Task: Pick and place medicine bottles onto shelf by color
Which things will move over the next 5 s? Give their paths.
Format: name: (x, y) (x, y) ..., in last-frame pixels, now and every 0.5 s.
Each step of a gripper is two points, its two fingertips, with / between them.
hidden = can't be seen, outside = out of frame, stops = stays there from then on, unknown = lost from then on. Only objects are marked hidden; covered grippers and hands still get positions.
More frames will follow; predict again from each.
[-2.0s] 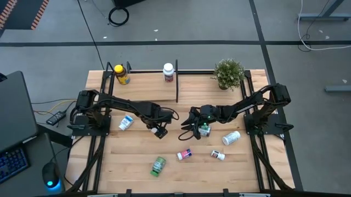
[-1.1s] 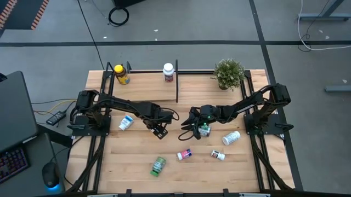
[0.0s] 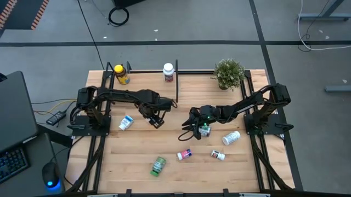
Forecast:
small orange bottle with white cap: (149, 117) hidden hidden hidden hidden hidden (118, 94) (118, 94) (118, 93) hidden hidden
robot's left gripper: (147, 115)/(152, 121) (142, 101)/(147, 107) (132, 86)/(137, 92) (123, 93)/(129, 97) (119, 87)/(124, 92) (120, 87)/(122, 94) (118, 90)/(118, 97) (117, 88)/(117, 96) (116, 85)/(117, 95) (128, 87)/(131, 97) (140, 117)/(147, 125)

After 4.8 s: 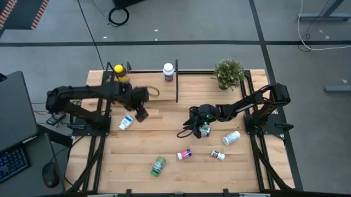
clear green-label bottle with white cap: (205, 127) (202, 128) (201, 128) (203, 127) (208, 126) (208, 127) (212, 128) (214, 128) (212, 128) (210, 127) (213, 129)
robot's left gripper: (137, 107)/(144, 115) (146, 125)/(153, 132) (151, 122)/(158, 129) (151, 121)/(158, 127) (151, 120)/(158, 127) (151, 120)/(159, 125) (151, 116)/(159, 122) (152, 120)/(159, 126) (153, 120)/(161, 125) (159, 101)/(166, 107) (158, 96)/(164, 103)
robot's right gripper: (183, 128)/(183, 125) (186, 133)/(185, 129) (193, 129)/(194, 118) (195, 129)/(196, 118) (196, 128)/(198, 118) (203, 122)/(208, 113) (206, 123)/(213, 115) (207, 121)/(211, 110) (213, 124)/(219, 114) (210, 122)/(222, 119) (206, 122)/(218, 122)

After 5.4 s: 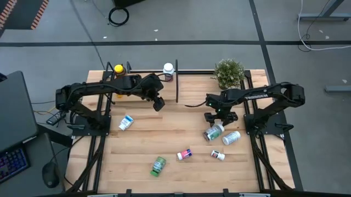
clear green-label bottle with white cap: (214, 132) (212, 129) (211, 129) (209, 130) (207, 131) (205, 133) (204, 133) (209, 132) stops
robot's left gripper: (159, 95)/(164, 102) (159, 95)/(164, 102) (158, 100)/(164, 106) (159, 105)/(166, 110) (159, 106)/(166, 111) (159, 107)/(166, 112) (159, 106)/(166, 112) (159, 107)/(166, 112) (159, 107)/(166, 112) (162, 101)/(167, 107) (162, 100)/(166, 108)
robot's right gripper: (210, 127)/(222, 127) (217, 128)/(227, 124) (220, 132)/(229, 128) (213, 132)/(221, 127) (195, 123)/(200, 117) (205, 122)/(211, 117) (198, 129)/(205, 122) (198, 131)/(205, 124) (205, 124)/(213, 119) (210, 127)/(221, 125) (205, 129)/(217, 128)

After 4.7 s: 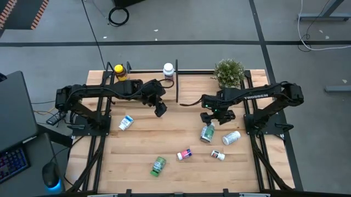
clear green-label bottle with white cap: (208, 132) (209, 134) (210, 136) (209, 136) (191, 127) (175, 107) (165, 94) (154, 88) (143, 82) (140, 77) (140, 77)
robot's left gripper: (162, 100)/(167, 107) (162, 99)/(166, 108) (160, 100)/(165, 108) (160, 101)/(165, 108) (148, 105)/(155, 111) (138, 106)/(147, 109) (137, 109)/(146, 112) (128, 105)/(137, 109) (127, 108)/(136, 112) stops
robot's right gripper: (207, 126)/(219, 125) (203, 130)/(215, 129) (201, 132)/(211, 130) (203, 132)/(209, 130) (182, 122)/(187, 118) (169, 105)/(172, 97) (163, 96)/(166, 88) (145, 87)/(148, 80) (137, 80)/(141, 73) (135, 75)/(138, 68) (136, 76)/(141, 70)

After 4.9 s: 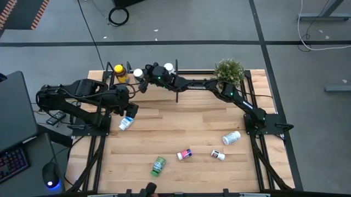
robot's right gripper: (135, 76)/(140, 70) (137, 74)/(143, 69) (136, 75)/(142, 70) (137, 79)/(143, 72) (136, 81)/(142, 73) (138, 77)/(144, 69) (145, 85)/(150, 78) (145, 86)/(150, 80) (144, 82)/(149, 76) (145, 89)/(149, 83) (143, 84)/(144, 82)

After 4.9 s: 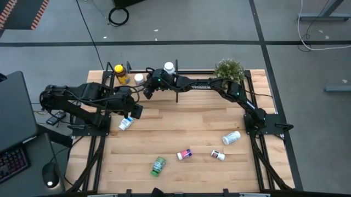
robot's left gripper: (131, 108)/(141, 111) (131, 108)/(140, 112) (131, 109)/(140, 113) (134, 118)/(143, 123) (121, 129)/(131, 134) (121, 128)/(127, 132) (117, 126)/(125, 131) (117, 127)/(126, 132) (119, 125)/(128, 130) (120, 124)/(127, 129) (121, 125)/(126, 128)
robot's right gripper: (143, 85)/(145, 82) (142, 81)/(143, 80) (141, 83)/(141, 82) (144, 103)/(144, 101) (157, 107)/(156, 103) (171, 106)/(171, 101) stops

